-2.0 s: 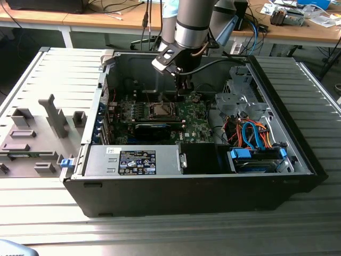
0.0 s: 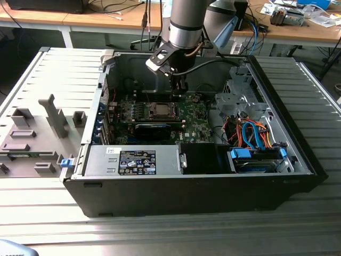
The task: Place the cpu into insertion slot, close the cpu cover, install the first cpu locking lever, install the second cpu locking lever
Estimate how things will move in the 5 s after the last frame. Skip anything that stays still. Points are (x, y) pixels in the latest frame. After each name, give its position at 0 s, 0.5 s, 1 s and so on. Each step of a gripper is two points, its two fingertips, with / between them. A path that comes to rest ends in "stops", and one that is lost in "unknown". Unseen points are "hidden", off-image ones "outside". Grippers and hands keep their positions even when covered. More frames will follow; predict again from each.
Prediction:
gripper: (174, 102)/(174, 102) (174, 102)/(174, 102) (173, 102)/(173, 102) (172, 102)/(172, 102) (171, 102)/(171, 102) (170, 102)/(170, 102) (170, 102)/(169, 102) stops

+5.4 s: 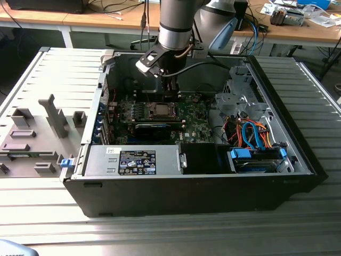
gripper: (167, 103)/(167, 103) (166, 103)/(166, 103) (165, 103)/(165, 103) (165, 103)/(165, 103) (164, 103)/(164, 103) (163, 104)/(163, 103) (162, 104)/(162, 103) stops

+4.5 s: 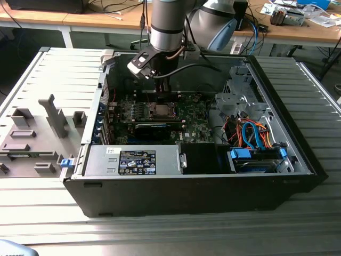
gripper: (160, 104)/(160, 104) (160, 104)/(160, 104) (159, 104)/(159, 104) (159, 104)/(159, 104) (158, 104)/(158, 104) (158, 104)/(158, 104) (157, 105)/(157, 104) (157, 105)/(157, 105) (156, 105)/(156, 105) (156, 107)/(156, 106) (156, 109)/(155, 109)

